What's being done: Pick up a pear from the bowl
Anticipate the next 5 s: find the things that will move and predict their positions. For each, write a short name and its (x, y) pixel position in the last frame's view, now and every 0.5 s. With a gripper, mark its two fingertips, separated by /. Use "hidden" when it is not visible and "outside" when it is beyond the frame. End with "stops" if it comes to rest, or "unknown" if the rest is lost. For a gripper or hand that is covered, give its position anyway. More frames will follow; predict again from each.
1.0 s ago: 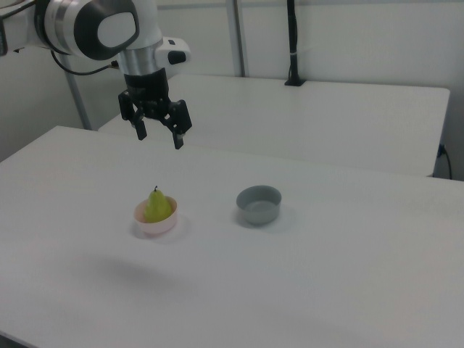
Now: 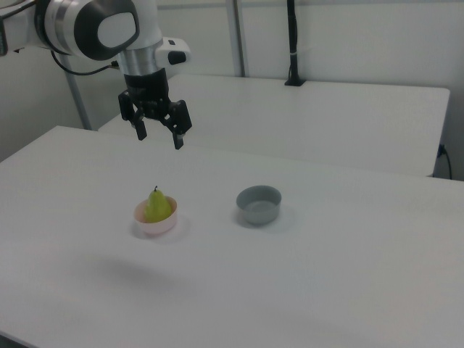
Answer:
green pear: (157, 208) (157, 208) (157, 208) (157, 208) (157, 208) (157, 208) (157, 208) (157, 208) (158, 198) (160, 187) (162, 177)
gripper: (179, 147)/(145, 139) (181, 147)/(144, 142) (174, 156)/(137, 157) (178, 169)/(145, 168) (174, 187)/(142, 185) (169, 198)/(139, 196) (170, 203)/(141, 200) (171, 207)/(148, 205) (169, 207)/(150, 206) (169, 195)/(149, 193) (175, 177)/(154, 175)

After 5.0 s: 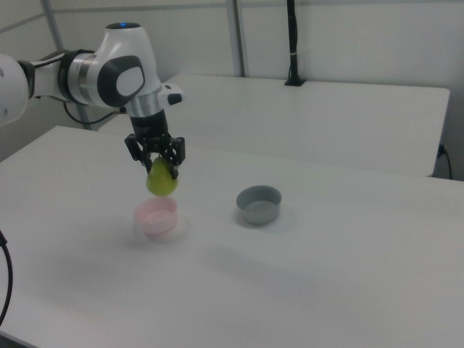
green pear: (162, 177) (208, 192) (236, 218) (258, 245) (260, 248) stops
gripper: (175, 177)/(153, 175) (226, 190)/(201, 188) (257, 218)/(232, 215) (272, 244)/(248, 241) (275, 248)/(251, 245) (280, 237)/(245, 231) (243, 183)/(208, 175) (176, 145)/(145, 137) (168, 145)/(135, 138) stops

